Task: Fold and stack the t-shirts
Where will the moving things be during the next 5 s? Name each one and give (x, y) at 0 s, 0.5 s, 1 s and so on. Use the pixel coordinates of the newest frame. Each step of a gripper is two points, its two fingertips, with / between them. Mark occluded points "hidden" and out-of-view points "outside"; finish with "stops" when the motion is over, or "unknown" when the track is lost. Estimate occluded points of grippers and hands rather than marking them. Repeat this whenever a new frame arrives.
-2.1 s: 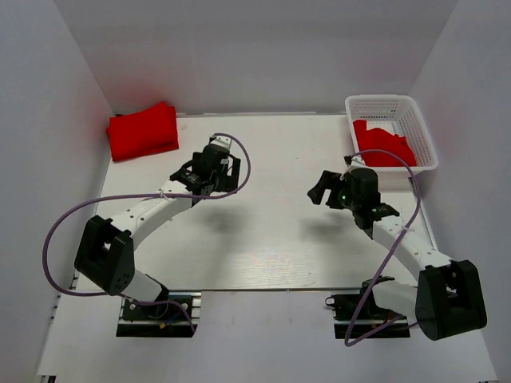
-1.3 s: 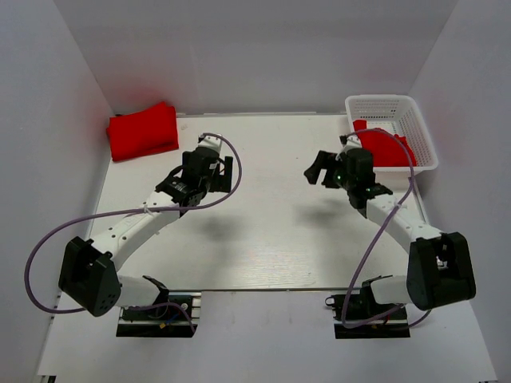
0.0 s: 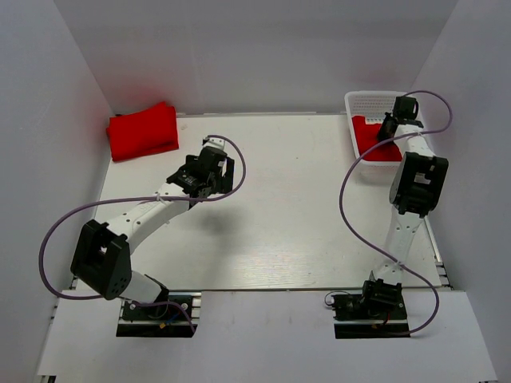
red t-shirt: (382, 143) (388, 105) (355, 78) (276, 130) (254, 197) (254, 197) (254, 197) (254, 197) (254, 197) (256, 195) (257, 185)
robot's left gripper: (199, 180)/(225, 183) (192, 177)/(219, 178) (182, 185)/(210, 182) (167, 194)/(195, 186) (168, 201)/(195, 193) (173, 198)/(201, 191) (185, 203)/(212, 200) (200, 211)/(223, 213) (214, 206)/(214, 206) (209, 194)/(209, 194) (200, 175)/(200, 175)
robot's right gripper: (382, 140)/(382, 140) (408, 71)/(409, 71) (380, 32)/(381, 32) (282, 86)/(282, 86) (252, 183)/(266, 181) (281, 144)/(304, 140) (299, 165)/(324, 165) (292, 191)/(313, 191) (286, 194)/(299, 194) (286, 177)/(290, 177) (293, 153)/(293, 153)

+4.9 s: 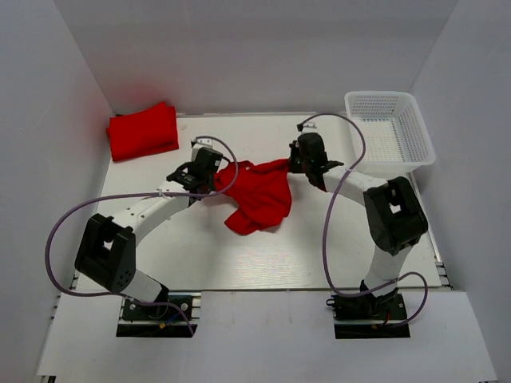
red t-shirt: (256, 192) (263, 144) (252, 121) (274, 148) (268, 197) (263, 193) (263, 188) (261, 189) (260, 192) (263, 198) (263, 198)
robot's left gripper: (201, 183)/(201, 183) (172, 123)/(172, 123) (96, 94)/(96, 94) (88, 76)/(88, 76) (184, 119)/(184, 119) (177, 142)/(200, 140) (196, 161)/(220, 160) (209, 183)/(232, 181) (218, 153)/(240, 152) (219, 170)/(241, 171) (194, 177)/(218, 174)
robot's right gripper: (290, 161)/(290, 161) (335, 94)/(335, 94) (427, 52)/(427, 52) (476, 33)/(476, 33) (336, 99)/(336, 99) (298, 130)/(320, 127) (295, 139)/(317, 136) (294, 156)/(314, 156) (301, 211)/(322, 215) (294, 211)/(316, 210) (277, 149)/(299, 147)

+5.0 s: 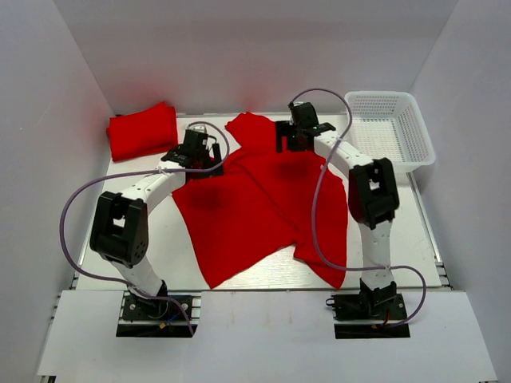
red t-shirt: (263, 198) (264, 196) (271, 185) (270, 178) stops
robot's left gripper: (195, 175)/(219, 172) (192, 197)/(215, 193) (197, 163)/(219, 160) (203, 146)/(224, 144) (172, 166)/(197, 158) (165, 225)/(187, 212) (169, 226)/(187, 213) (175, 222)/(183, 215) (183, 214)/(183, 214) (179, 220)/(179, 220) (178, 217)/(178, 217)
robot's right gripper: (278, 149)/(300, 148) (286, 159)/(307, 158) (310, 147)/(331, 149) (310, 146)/(331, 146) (308, 156)/(332, 152) (295, 234)/(316, 223) (295, 249)/(318, 240) (298, 249)/(322, 244) (297, 257)/(318, 252) (310, 260)/(319, 258) (307, 266)/(307, 266)

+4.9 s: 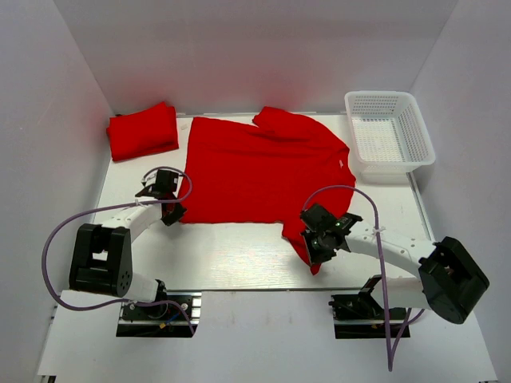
red t-shirt: (269, 177) (266, 183) (266, 183) (265, 180) (263, 174) (263, 171) (264, 169) stops
robot's left gripper: (178, 219)/(178, 219) (176, 220)/(176, 220) (175, 214)/(175, 214) (176, 192)/(176, 192) (178, 180)/(178, 180) (179, 172)/(179, 172) (181, 167)/(181, 167) (182, 164)/(182, 164) (185, 158)/(185, 158) (177, 163)/(197, 152) (182, 157)/(204, 150)
robot's right gripper: (310, 264)/(310, 264) (309, 280)/(309, 280) (304, 266)/(304, 266) (306, 226)/(306, 226) (317, 202)/(317, 202) (321, 188)/(321, 188) (324, 178)/(324, 178) (330, 172)/(330, 172) (329, 167)/(329, 167) (318, 159)/(329, 159) (312, 172)/(332, 172)

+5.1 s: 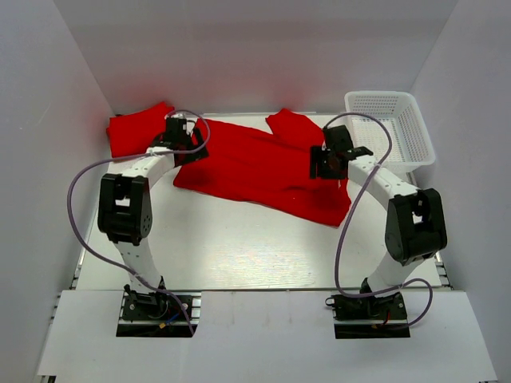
red t-shirt: (267, 167) (267, 167) (267, 167) (267, 167) (267, 167) (267, 167) (266, 167) (264, 177) (263, 200) (265, 209) (265, 209)
robot's left gripper: (183, 162)/(205, 155) (183, 182)/(205, 176) (181, 183)/(203, 177) (180, 183)/(202, 176) (178, 183)/(201, 176) (177, 182)/(200, 175) (189, 168)/(211, 162) (184, 191)/(206, 184) (172, 245)/(195, 233) (162, 183)/(185, 171) (162, 182)/(182, 171)
robot's right gripper: (311, 176)/(328, 177) (308, 185)/(320, 186) (308, 187)/(320, 187) (314, 190)/(314, 190) (310, 179)/(310, 179) (288, 152)/(308, 154) (299, 175)/(320, 178) (300, 197)/(321, 202) (310, 228)/(333, 235) (297, 158)/(319, 159) (284, 131)/(305, 131)

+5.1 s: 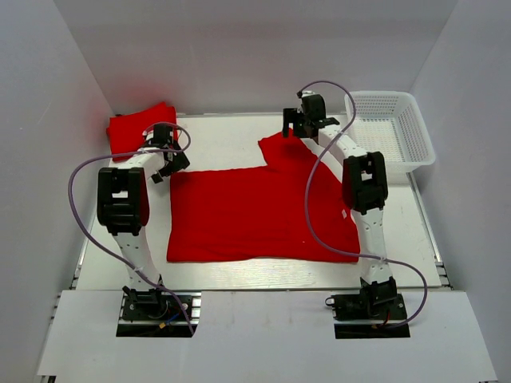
red t-shirt: (265, 209) (265, 209) (265, 209) (265, 209) (265, 209) (265, 209) (265, 209) (265, 209) (264, 214) (264, 221) (263, 224)
robot's left gripper: (163, 179)/(183, 168) (166, 177)/(183, 168) (171, 177)/(177, 174) (175, 177)/(175, 177) (177, 177)/(177, 177) (178, 180)/(178, 180) (177, 182)/(177, 182) (176, 175)/(176, 175) (174, 184)/(174, 184) (170, 187)/(170, 187) (168, 187)/(168, 187)
robot's right gripper: (284, 133)/(304, 132) (282, 127)/(301, 126) (283, 125)/(303, 125) (282, 125)/(302, 125) (283, 130)/(296, 130) (286, 134)/(291, 134) (290, 136)/(290, 136) (294, 125)/(294, 125) (308, 149)/(308, 149) (325, 171)/(325, 171) (327, 202)/(327, 202)

